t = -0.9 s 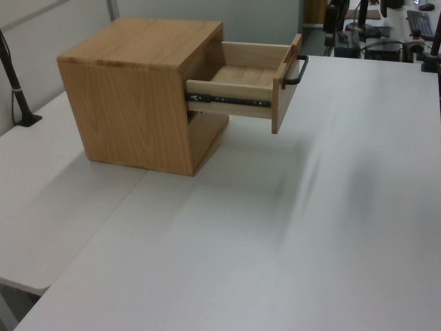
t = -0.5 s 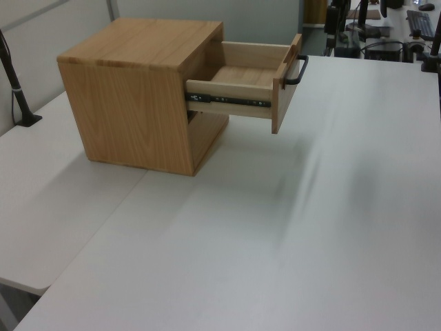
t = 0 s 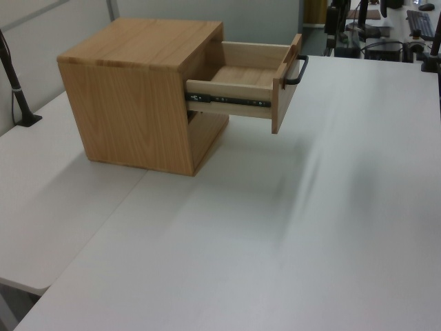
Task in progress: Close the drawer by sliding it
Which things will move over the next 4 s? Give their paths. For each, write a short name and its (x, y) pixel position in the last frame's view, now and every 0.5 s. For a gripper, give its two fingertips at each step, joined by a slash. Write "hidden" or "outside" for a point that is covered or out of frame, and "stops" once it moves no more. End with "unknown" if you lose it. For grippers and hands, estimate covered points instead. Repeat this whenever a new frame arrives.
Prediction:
wooden drawer with black handle: (249, 81) (249, 81) (249, 81) (231, 80) (202, 78) (179, 76) (175, 76) stops
gripper: (340, 32)/(331, 47) (336, 39)/(333, 54) (324, 75)/(323, 77) (286, 82)/(285, 82) (246, 64)/(246, 64) (226, 71)/(226, 71) (222, 68)/(222, 68) (229, 57)/(229, 57) (301, 47)/(291, 50)

